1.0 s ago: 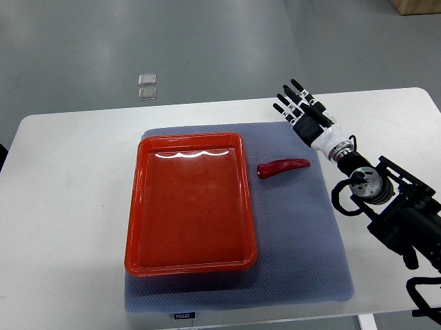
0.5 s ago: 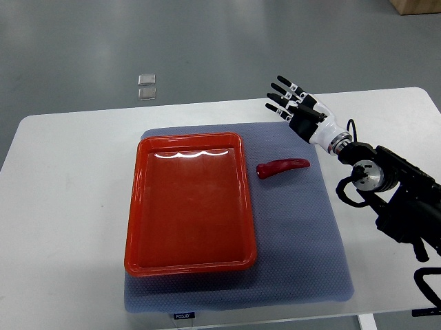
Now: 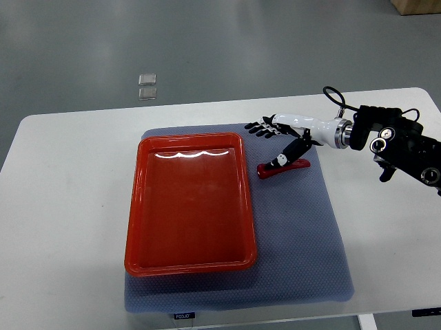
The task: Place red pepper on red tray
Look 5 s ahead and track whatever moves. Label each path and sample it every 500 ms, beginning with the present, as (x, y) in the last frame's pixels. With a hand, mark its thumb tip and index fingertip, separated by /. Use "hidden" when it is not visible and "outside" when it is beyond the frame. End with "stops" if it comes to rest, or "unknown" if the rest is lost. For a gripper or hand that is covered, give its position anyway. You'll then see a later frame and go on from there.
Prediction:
red pepper: (283, 167) (283, 167) (283, 167) (283, 167) (283, 166) (276, 157) (249, 140) (230, 158) (211, 176) (201, 187) (201, 187)
black and white robot hand: (266, 167)/(245, 127) (279, 189)/(256, 149) (284, 186)/(262, 149) (283, 182)/(264, 154) (278, 181)/(263, 161) (272, 167)/(259, 153) (244, 149)/(230, 133) (228, 161)/(209, 133) (211, 172)/(189, 134) (229, 154)/(211, 113) (284, 104)/(280, 69)

